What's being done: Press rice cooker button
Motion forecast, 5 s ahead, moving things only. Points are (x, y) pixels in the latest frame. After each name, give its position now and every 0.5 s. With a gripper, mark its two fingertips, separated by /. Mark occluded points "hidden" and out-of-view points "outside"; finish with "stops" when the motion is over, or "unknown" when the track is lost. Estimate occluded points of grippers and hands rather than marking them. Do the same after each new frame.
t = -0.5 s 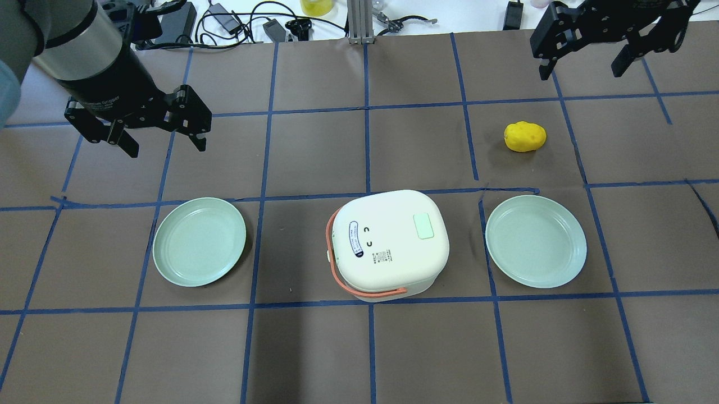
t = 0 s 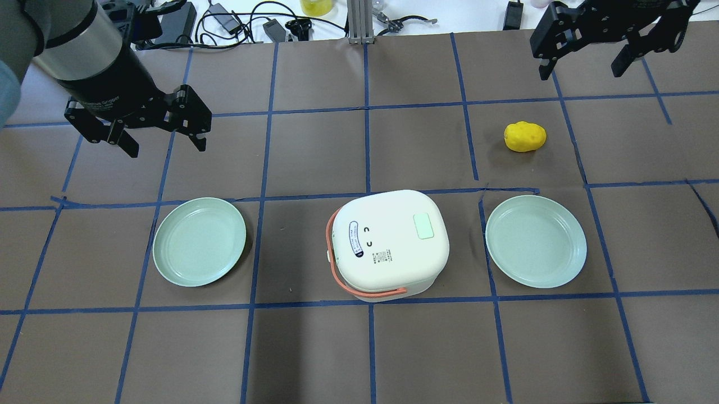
robot's right gripper: (546, 74)/(614, 71) (545, 74)/(613, 71) (545, 75)/(613, 72) (545, 76)/(613, 73) (535, 88)/(597, 86) (478, 142)/(500, 142) (440, 184)/(440, 184) (430, 206)/(430, 206) (426, 216)/(426, 216) (425, 220)/(427, 220) (420, 205)/(441, 205)

